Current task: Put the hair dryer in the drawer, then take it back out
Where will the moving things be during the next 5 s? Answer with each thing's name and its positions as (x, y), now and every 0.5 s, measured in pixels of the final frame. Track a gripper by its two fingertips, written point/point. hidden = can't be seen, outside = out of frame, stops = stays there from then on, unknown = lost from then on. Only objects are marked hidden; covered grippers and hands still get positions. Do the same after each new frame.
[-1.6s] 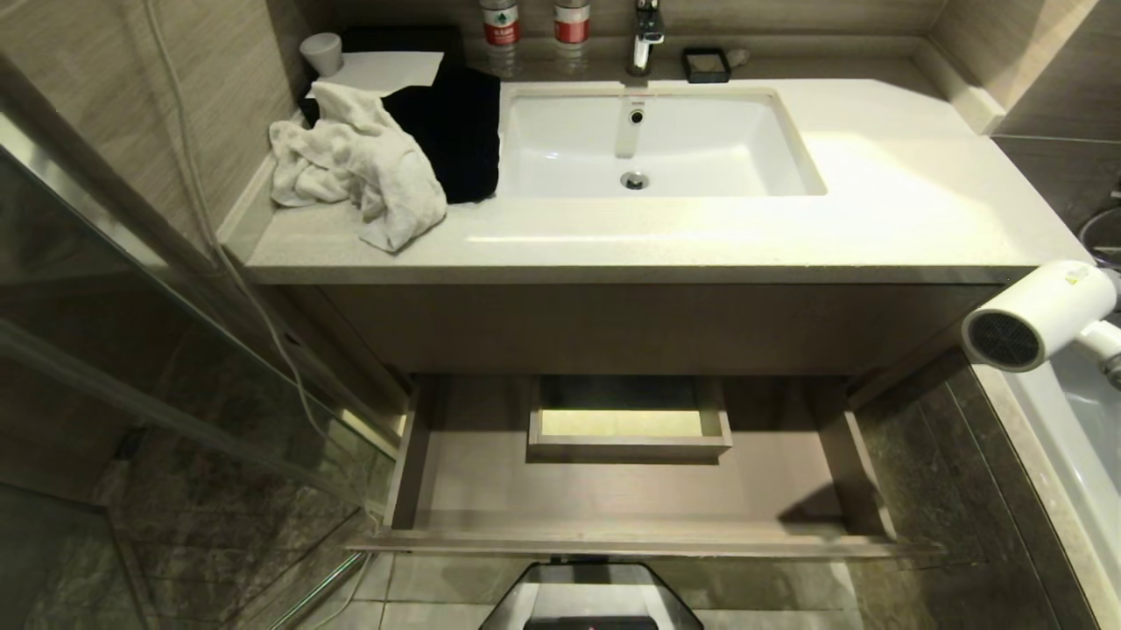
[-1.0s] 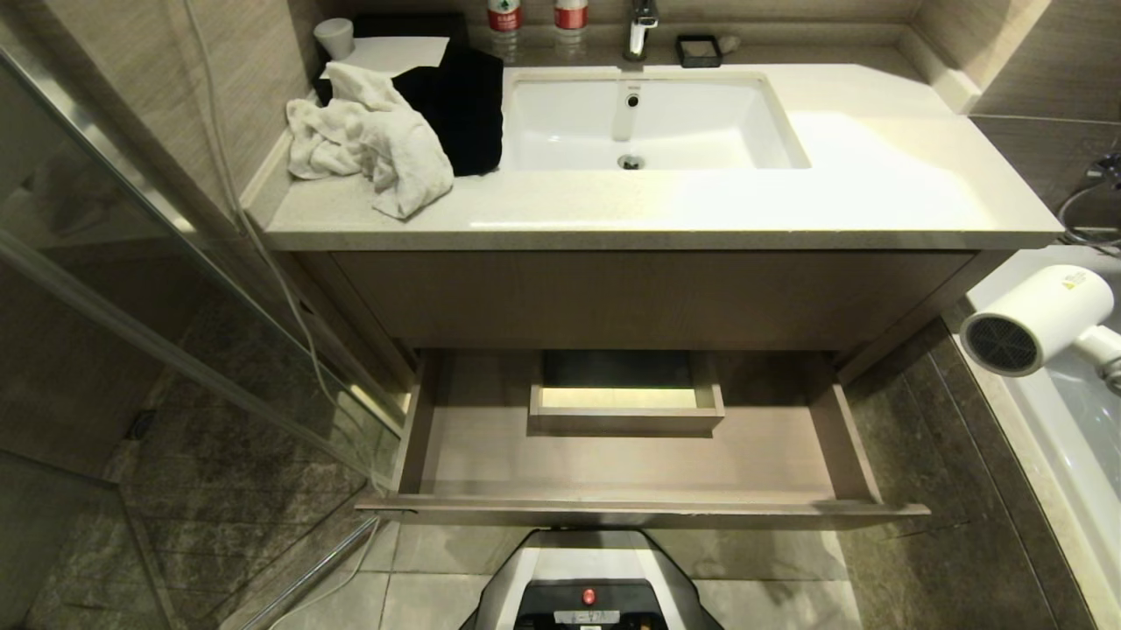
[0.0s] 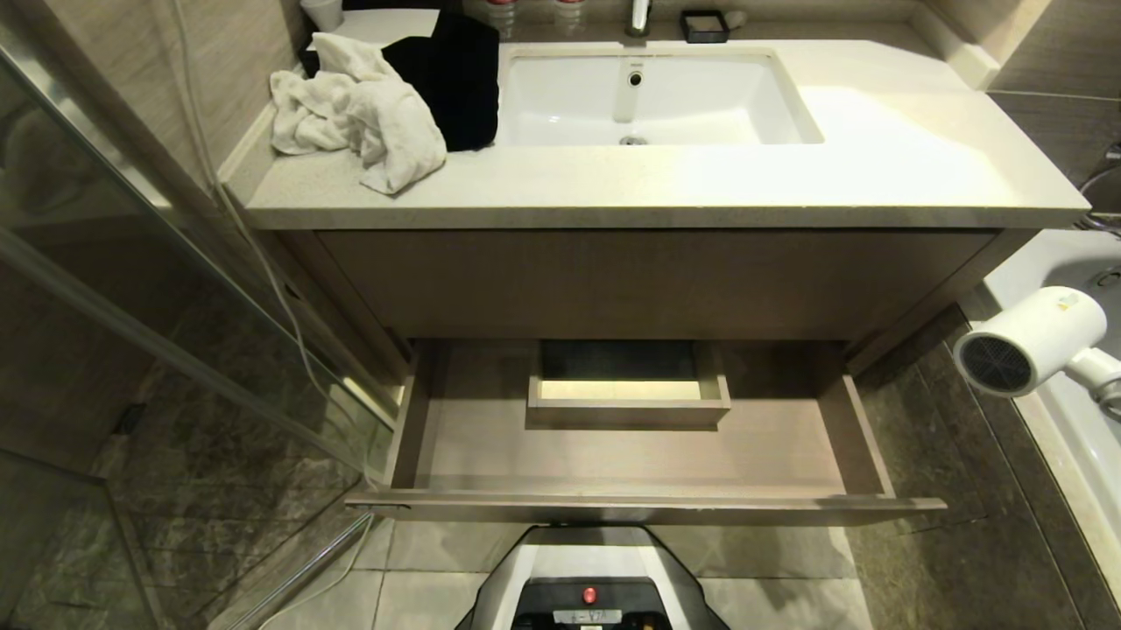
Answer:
white hair dryer with cord: (1056, 353) (1056, 353) (1056, 353) (1056, 351) (1055, 355) (1052, 359) (1055, 359) (1056, 365) (1055, 375) (1047, 396) (1023, 444)
wooden vanity drawer: (636, 430) (640, 423) (644, 417) (649, 421) (654, 434) (658, 447) (660, 458) (663, 469) stops
robot's right gripper: outside outside outside outside outside outside outside outside outside (1117, 450)/outside (1085, 503)/(1114, 492)

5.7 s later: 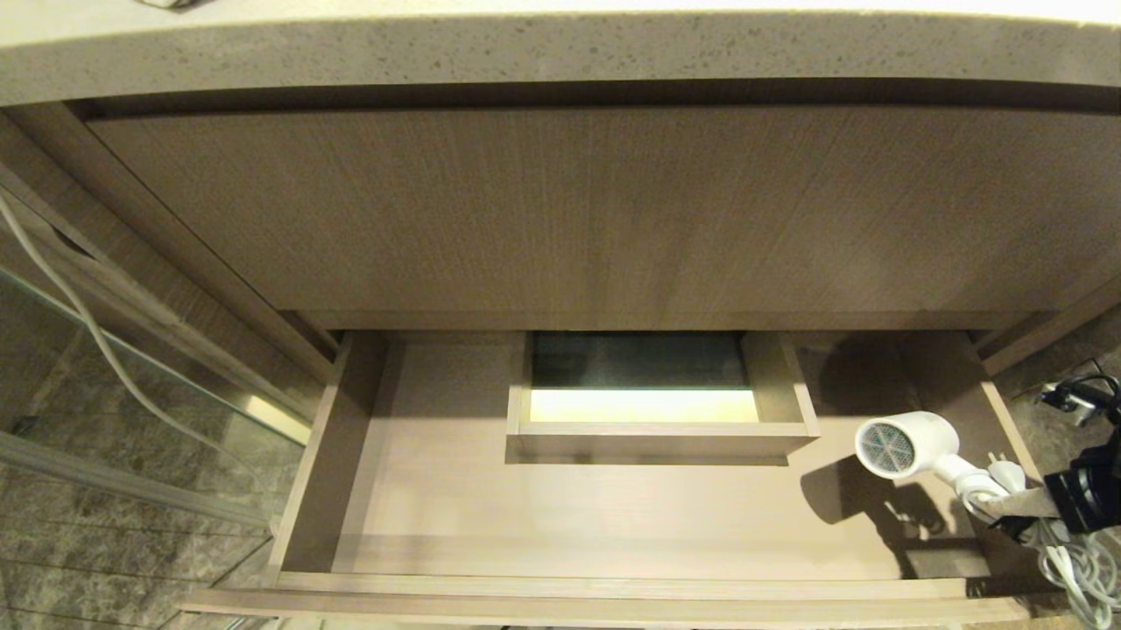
white hair dryer with cord: (958, 472) (921, 446) (888, 422) (879, 414) (871, 409) (869, 408) (869, 408) (869, 408) (869, 408) (868, 405) (851, 367)
wooden vanity drawer: (664, 474) (664, 474) (664, 474) (664, 474) (664, 474) (664, 474) (664, 474) (664, 474) (664, 474) (664, 472) (660, 432)
robot's right gripper: (991, 511)/(1011, 504) (932, 471)/(951, 464) (905, 441)/(924, 435) (896, 437)/(915, 430) (884, 434)/(909, 424) (888, 421)/(932, 405) (960, 466)/(971, 463) (1091, 600)/(1093, 599) outside outside/(1082, 628) (1052, 545)/(1054, 545)

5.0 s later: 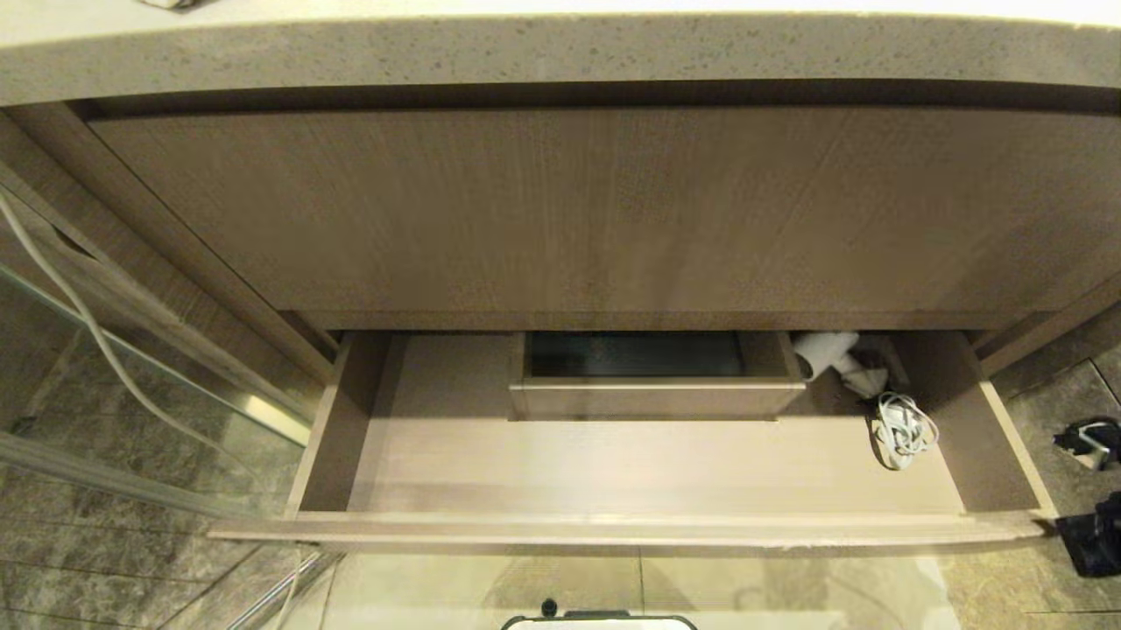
white hair dryer with cord: (851, 367) (830, 311) hidden hidden hidden hidden hidden hidden hidden hidden hidden
wooden vanity drawer: (660, 432) (657, 380) (655, 355) (655, 351) stops
robot's right gripper: (1052, 545)/(1054, 545) (1013, 457)/(1015, 457) (1022, 447)/(1024, 447) (1023, 449)/(1026, 449) (1072, 445)/(1075, 445) outside outside outside outside outside outside

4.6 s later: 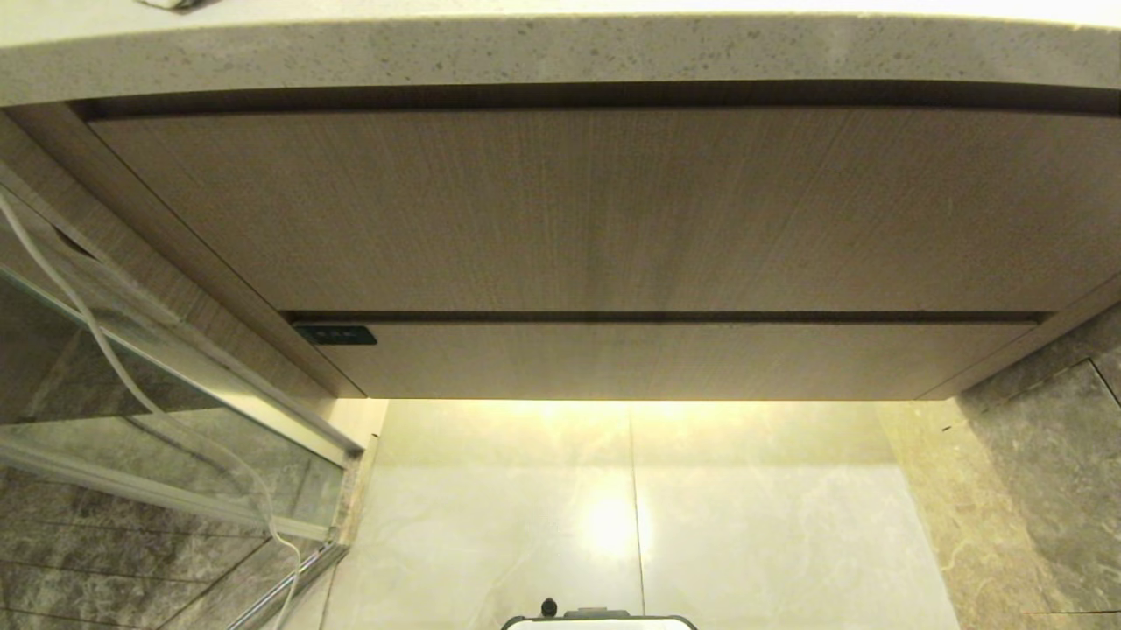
robot's right gripper: outside outside (1100, 456)/(1102, 456) (826, 399)/(828, 398) (809, 433)/(810, 432) (829, 460)/(837, 436) (809, 447)/(821, 384) (794, 448)/(801, 365) (779, 407)/(791, 330) (774, 397)/(788, 321) (770, 398)/(783, 324)

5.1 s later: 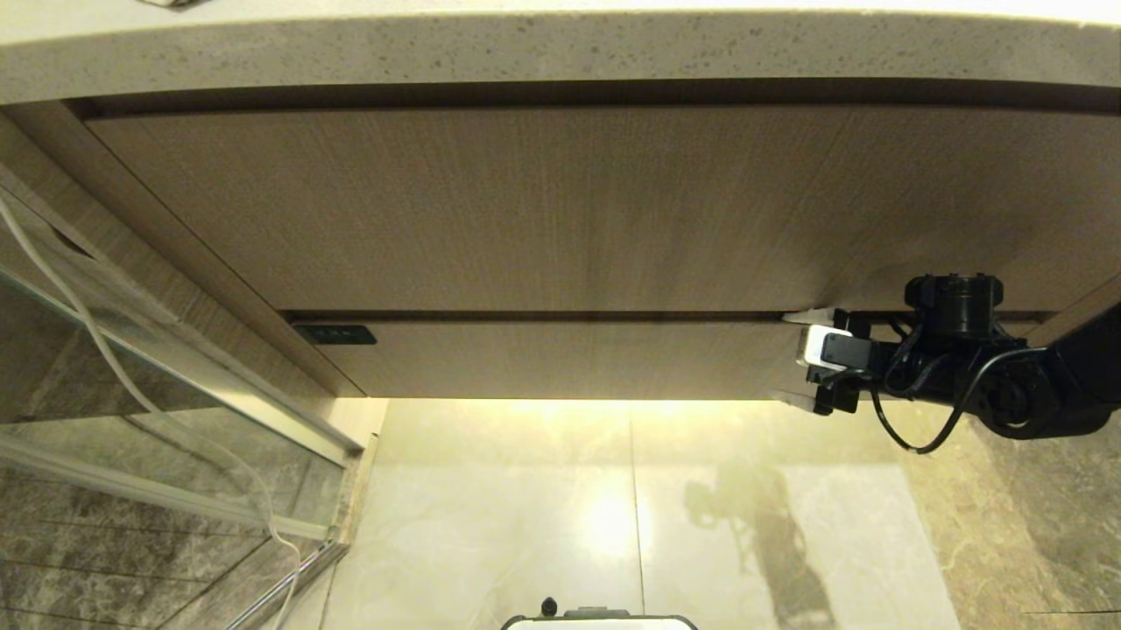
white hair dryer with cord: hidden hidden hidden hidden (840, 333) (856, 370) (872, 416) stops
wooden vanity drawer: (655, 345) (655, 345) (655, 350) (656, 368) (657, 399) (660, 434) (664, 474) stops
robot's right gripper: (769, 397)/(782, 324) (777, 409)/(790, 337) (798, 426)/(818, 359) (808, 454)/(823, 385) (837, 485)/(848, 413) outside/(1009, 575) (1006, 608)/(1008, 532) (1002, 570)/(1009, 530) (981, 471)/(982, 470) (955, 462)/(971, 452) (912, 456)/(945, 435)

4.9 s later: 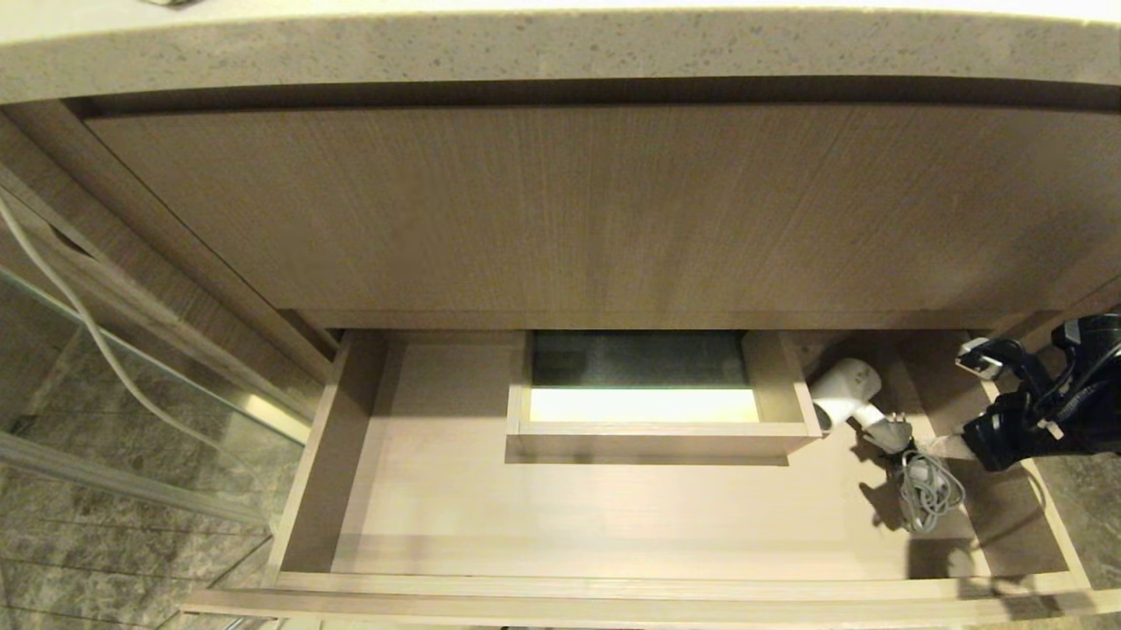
white hair dryer with cord: (874, 422) (874, 422) (874, 422) (874, 422) (874, 422) (874, 424) (874, 426) (879, 428) (891, 433) (907, 438) (926, 426)
robot's right gripper: (918, 451)/(948, 431) (909, 461)/(946, 435) (901, 474)/(937, 439) (885, 467)/(921, 430) (872, 468)/(908, 431) (869, 468)/(905, 433) (878, 459)/(898, 441) (890, 449)/(907, 432) (911, 452)/(929, 435) (932, 461)/(950, 444) (955, 459)/(975, 442)

